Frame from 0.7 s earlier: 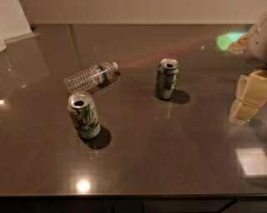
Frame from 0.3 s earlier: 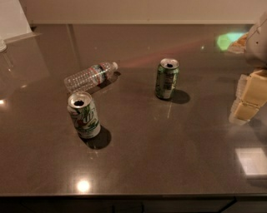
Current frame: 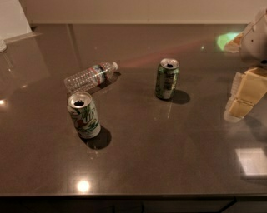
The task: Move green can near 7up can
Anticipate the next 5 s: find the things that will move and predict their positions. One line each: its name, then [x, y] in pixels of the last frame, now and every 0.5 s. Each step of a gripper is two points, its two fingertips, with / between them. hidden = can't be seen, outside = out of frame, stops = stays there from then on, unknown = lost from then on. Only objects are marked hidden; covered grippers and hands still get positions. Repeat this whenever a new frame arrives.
green soda can: [167, 79] [167, 79] [167, 79] [167, 79] [167, 79] [167, 79] [166, 79] [162, 81] [151, 86] [139, 93] [128, 101]
robot gripper: [229, 118]/[225, 48] [207, 108]/[212, 48] [193, 101]/[202, 47] [182, 95]/[193, 46] [171, 89]/[184, 46] [168, 85]/[177, 51] [165, 80]/[171, 57] [159, 80]/[162, 62] [148, 85]/[149, 66] [136, 93]/[136, 71] [125, 102]/[124, 79]

